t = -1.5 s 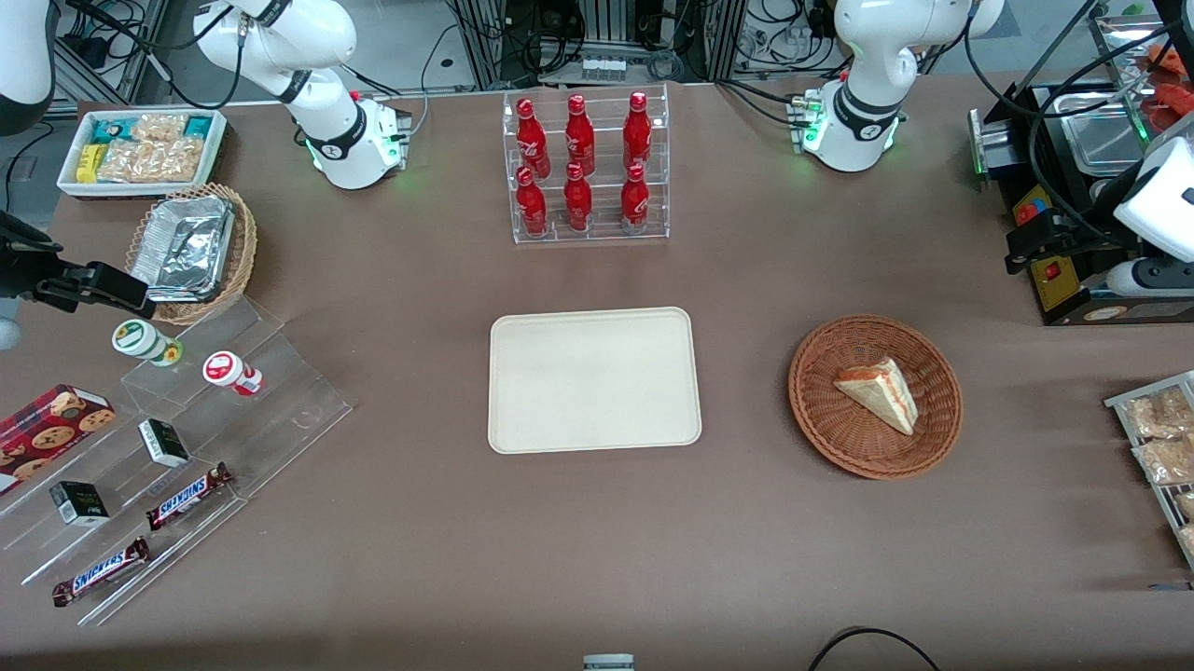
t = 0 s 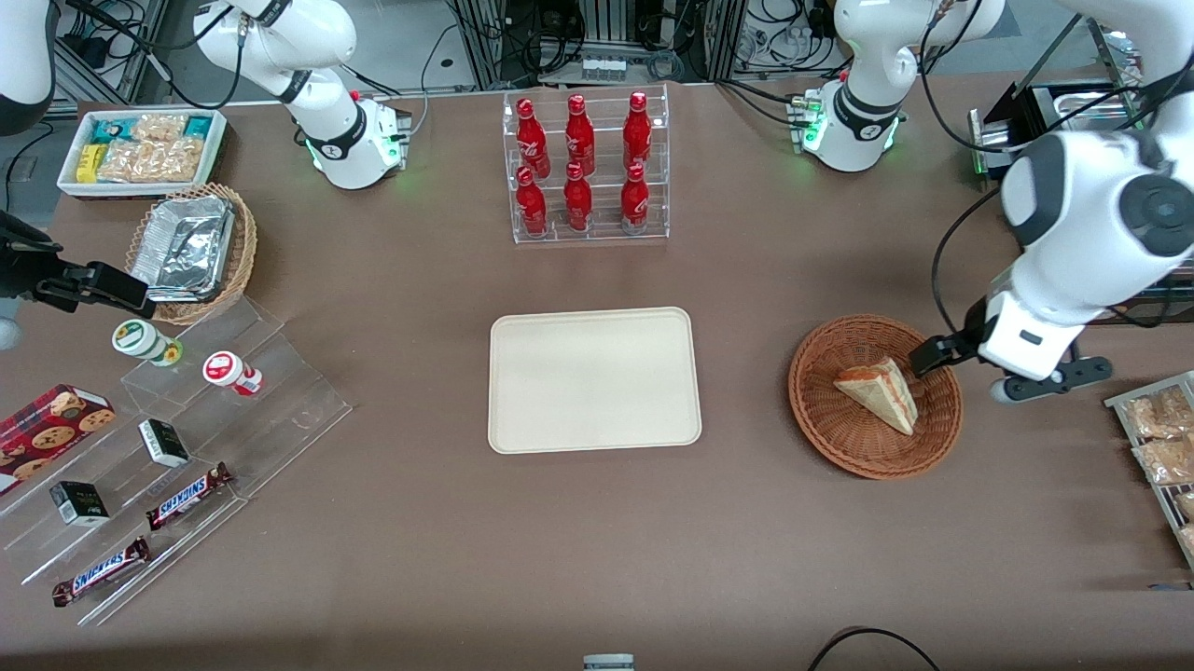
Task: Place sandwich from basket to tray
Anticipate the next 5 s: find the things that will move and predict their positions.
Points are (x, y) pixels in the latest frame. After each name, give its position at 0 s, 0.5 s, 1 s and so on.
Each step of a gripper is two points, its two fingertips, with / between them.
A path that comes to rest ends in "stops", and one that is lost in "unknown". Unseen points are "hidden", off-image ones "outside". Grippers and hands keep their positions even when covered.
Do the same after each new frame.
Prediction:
triangular sandwich: (881, 393) (881, 393) (881, 393) (882, 393) (885, 391) (879, 389) (803, 387) (728, 385) (664, 382) (605, 381) (588, 374)
gripper: (917, 373)/(974, 357) (886, 391)/(930, 367) (862, 394)/(902, 369) (865, 393)/(904, 367) (868, 391)/(891, 374) (888, 376)/(896, 370) (858, 360)/(866, 356) (723, 354)/(732, 352) (648, 353)/(657, 353) (600, 359)/(608, 359) (586, 351)/(594, 352)

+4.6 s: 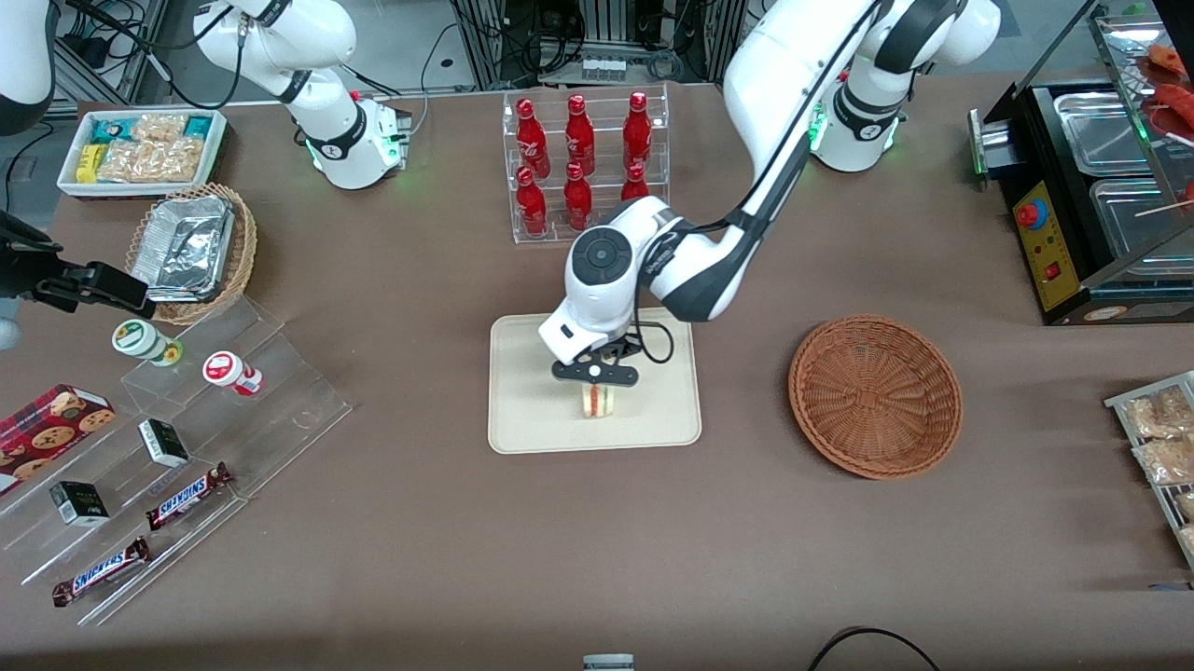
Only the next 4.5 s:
gripper: (596, 358)/(604, 359) (587, 351)/(594, 352) (584, 356)/(592, 357) (574, 356)/(602, 359) (562, 355)/(614, 359) (625, 358)/(686, 353) (745, 342)/(813, 330) (871, 295)/(947, 286) (982, 278)/(1062, 277) (1010, 247)/(1091, 249)

